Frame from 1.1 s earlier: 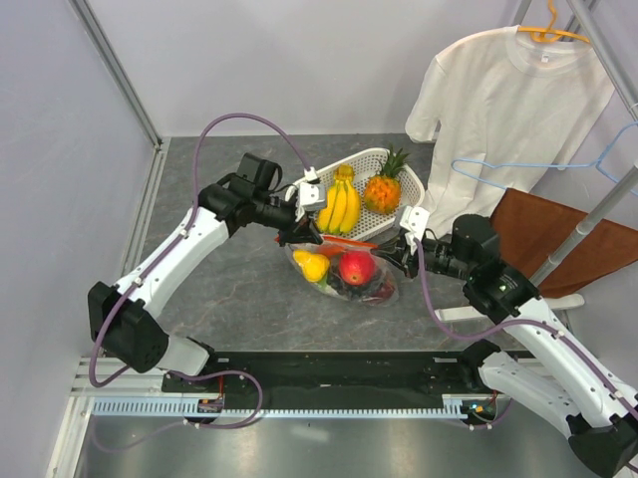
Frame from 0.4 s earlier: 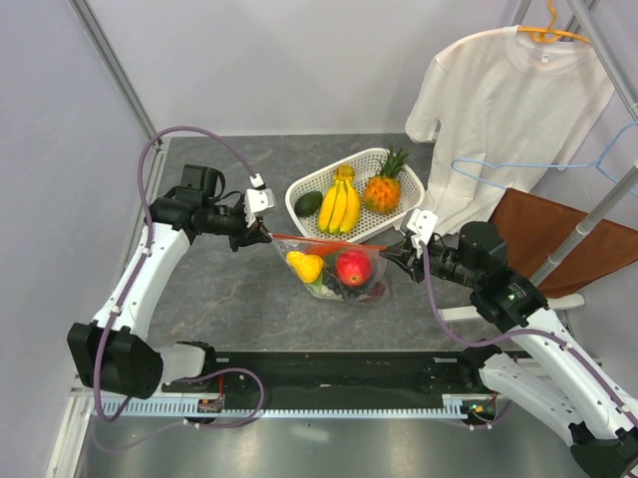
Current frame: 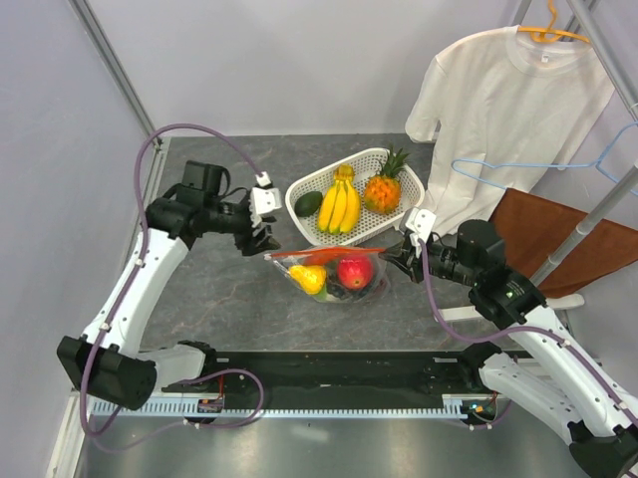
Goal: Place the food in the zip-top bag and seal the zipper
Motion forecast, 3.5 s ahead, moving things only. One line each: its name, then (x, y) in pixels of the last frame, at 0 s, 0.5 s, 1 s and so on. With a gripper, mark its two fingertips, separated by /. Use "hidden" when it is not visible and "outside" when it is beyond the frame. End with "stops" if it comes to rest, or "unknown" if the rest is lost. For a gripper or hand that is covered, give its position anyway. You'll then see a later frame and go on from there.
clear zip-top bag of food with orange zipper: (332, 273) (333, 275) (304, 276) (247, 226) (223, 185) (226, 221) (228, 235) (228, 235)
robot's left gripper: (276, 222)/(280, 246) (323, 242)/(324, 266) (309, 260)/(309, 260) (241, 206)/(241, 206) (206, 153)/(206, 153) (224, 261)/(225, 272) (208, 206)/(230, 233) (211, 227)/(238, 237)
robot's right gripper: (379, 253)/(379, 253) (379, 255)/(379, 255) (375, 274)/(385, 246) (372, 269)/(387, 237) (368, 268)/(385, 238) (376, 276)/(392, 244) (389, 277)/(409, 247) (397, 277)/(420, 250)

